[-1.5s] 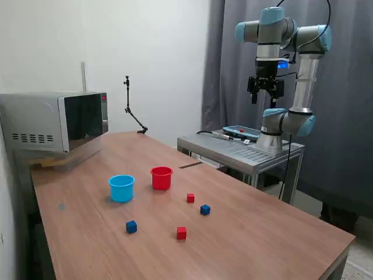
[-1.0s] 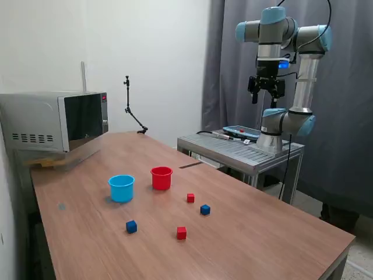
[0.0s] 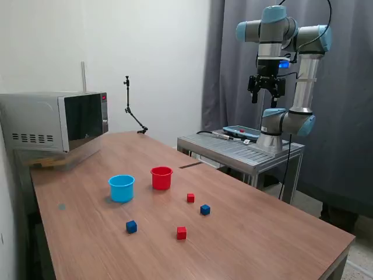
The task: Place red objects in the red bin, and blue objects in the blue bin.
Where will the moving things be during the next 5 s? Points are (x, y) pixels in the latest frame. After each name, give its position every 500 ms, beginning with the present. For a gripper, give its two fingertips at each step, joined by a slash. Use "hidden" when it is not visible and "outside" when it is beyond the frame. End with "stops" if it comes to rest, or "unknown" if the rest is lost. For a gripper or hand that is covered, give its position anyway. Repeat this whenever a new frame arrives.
robot gripper: (254, 102)/(273, 107) (254, 102)/(273, 107) (254, 102)/(273, 107) (253, 102)/(272, 107) (251, 102)/(270, 106) (249, 101)/(268, 106) (236, 102)/(254, 107) (201, 118)/(218, 126) (175, 136)/(192, 145) (161, 157)/(179, 166) (153, 174)/(169, 184)

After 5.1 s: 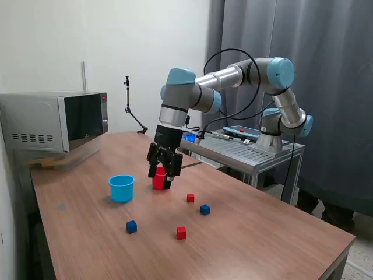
robot gripper: (151, 177)/(167, 187) (146, 185)/(160, 197) (140, 194)/(153, 208) (137, 203)/(149, 218) (132, 207)/(143, 223) (128, 209)/(139, 225) (126, 212)/(138, 228) (126, 215)/(138, 231) (126, 216)/(138, 231) (125, 217)/(137, 233) (124, 219)/(136, 234)

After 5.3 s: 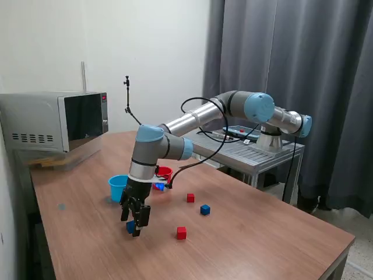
blue cube: (131, 227) (131, 227) (130, 227) (130, 227) (131, 204) (131, 184) (128, 173) (125, 171) (122, 168) (124, 170) hidden
robot gripper: (124, 220)/(136, 235) (125, 222)/(134, 234) (125, 224)/(133, 233) (126, 226)/(131, 232) (128, 203)/(133, 209) (128, 183)/(132, 188) (126, 172)/(129, 177) (123, 170)/(126, 174) (121, 168)/(122, 171) (123, 170)/(124, 173) (123, 169)/(125, 176)

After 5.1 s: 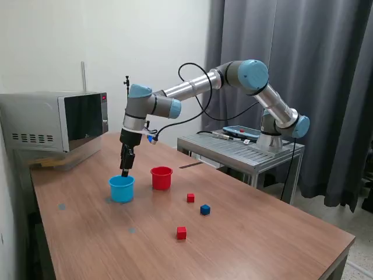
robot gripper: (123, 169)/(125, 176) (128, 160)/(131, 170) (166, 163)/(178, 173) (195, 176)/(216, 186) (206, 187)/(228, 196) (202, 194)/(222, 204) (194, 196)/(212, 208) (194, 198)/(212, 210) (197, 200)/(215, 211) stops

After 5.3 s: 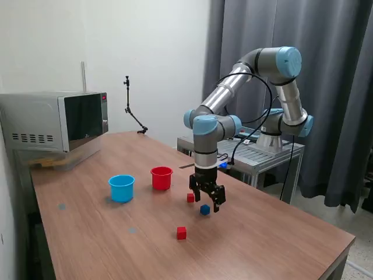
blue cube: (205, 209) (205, 209) (205, 209) (206, 210) (204, 206) (198, 201) (177, 187) (156, 174) (138, 164) (135, 169) (131, 174)
robot gripper: (198, 201)/(216, 212) (199, 203)/(214, 212) (200, 205)/(213, 213) (203, 209)/(209, 213) (201, 206)/(207, 210) (195, 200)/(201, 204) (175, 187)/(180, 191) (154, 173)/(158, 177) (137, 163)/(140, 168) (133, 168)/(136, 172) (130, 173)/(132, 177)

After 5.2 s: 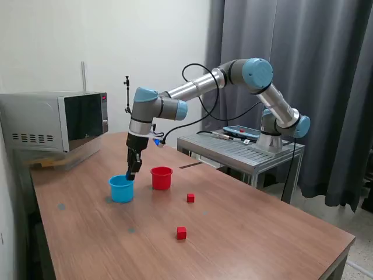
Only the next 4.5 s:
robot gripper: (128, 174)/(131, 179) (126, 173)/(128, 178) (123, 173)/(125, 177) (123, 170)/(124, 177) (128, 166)/(132, 177) (144, 173)/(150, 184) (164, 189)/(175, 199) (182, 203)/(197, 213) (187, 211)/(202, 223) (178, 214)/(191, 229)

